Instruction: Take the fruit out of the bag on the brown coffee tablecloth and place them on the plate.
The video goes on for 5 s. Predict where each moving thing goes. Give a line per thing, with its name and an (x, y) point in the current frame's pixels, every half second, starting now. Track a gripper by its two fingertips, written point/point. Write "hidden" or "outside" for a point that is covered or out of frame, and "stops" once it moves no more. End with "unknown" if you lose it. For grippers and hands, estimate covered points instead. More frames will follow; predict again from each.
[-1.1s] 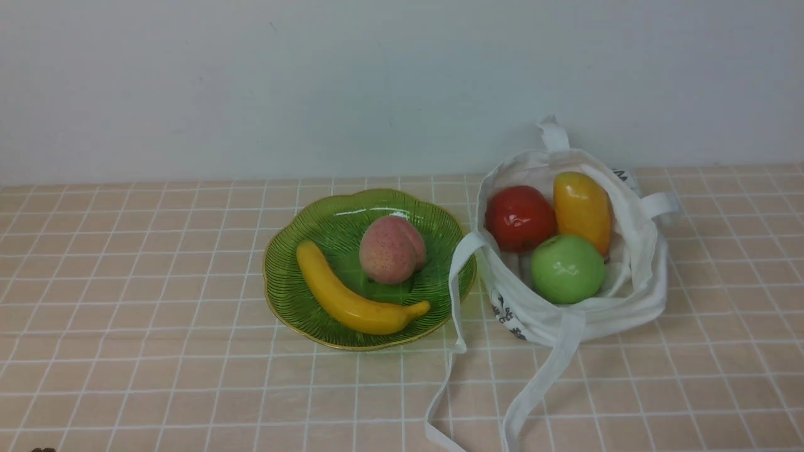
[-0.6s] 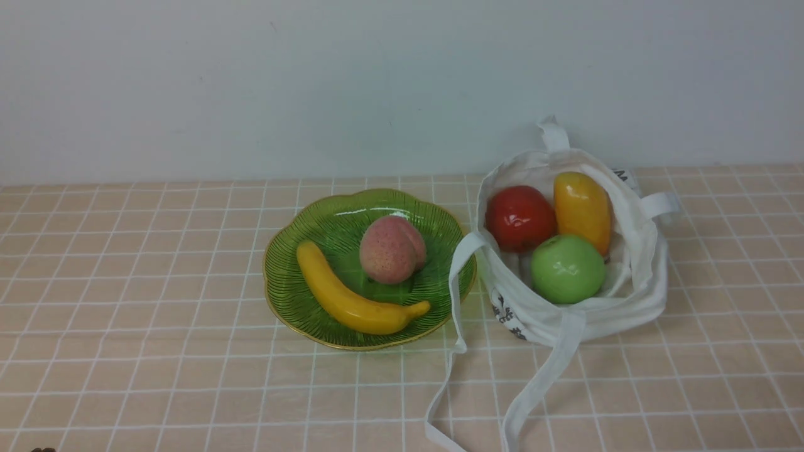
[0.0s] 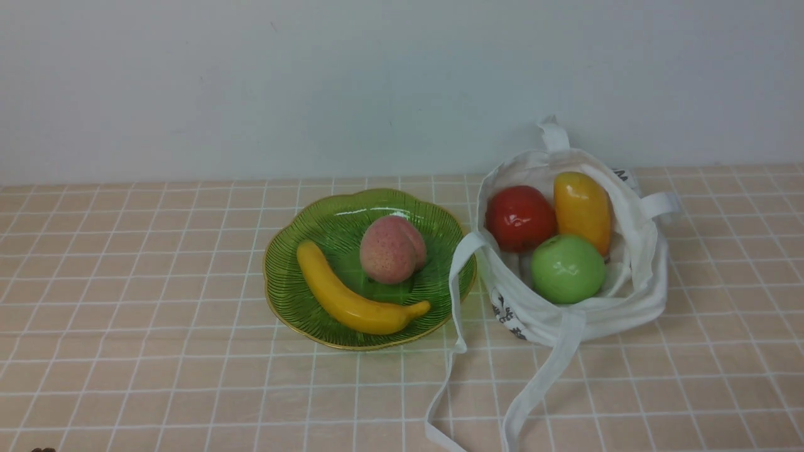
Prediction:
yellow-orange mango: (583, 216) (583, 216) (583, 216) (583, 216) (583, 216) (583, 216) (583, 216) (597, 179) (613, 140) (534, 174) (421, 235)
pink peach: (392, 250) (392, 250) (392, 250) (392, 250) (392, 250) (392, 250) (392, 250) (392, 250) (392, 250) (391, 239) (389, 224)
robot's right gripper: outside outside outside outside outside (594, 261)/(607, 259) (556, 196)/(603, 184) (551, 204)/(592, 193) (585, 149)/(634, 138) (415, 157)/(463, 146) (343, 227)/(400, 204)

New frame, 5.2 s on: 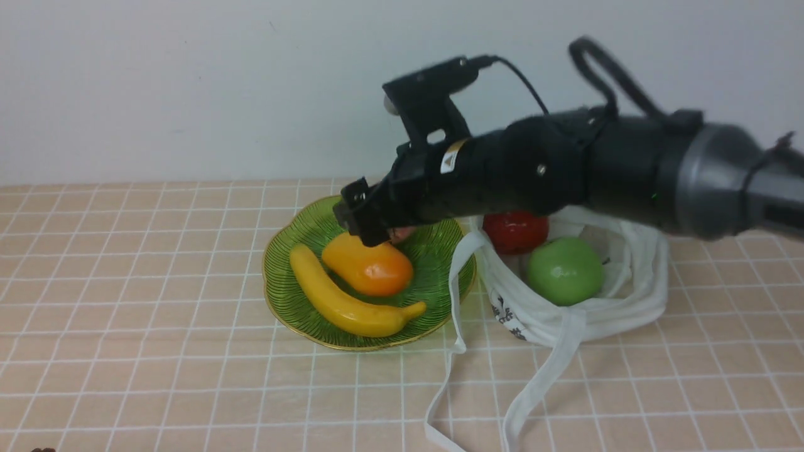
robot's right gripper: (343, 215)/(399, 185) outside outside (733, 275)/(734, 275) (723, 304)/(723, 304) (727, 317)/(727, 317) outside outside stops

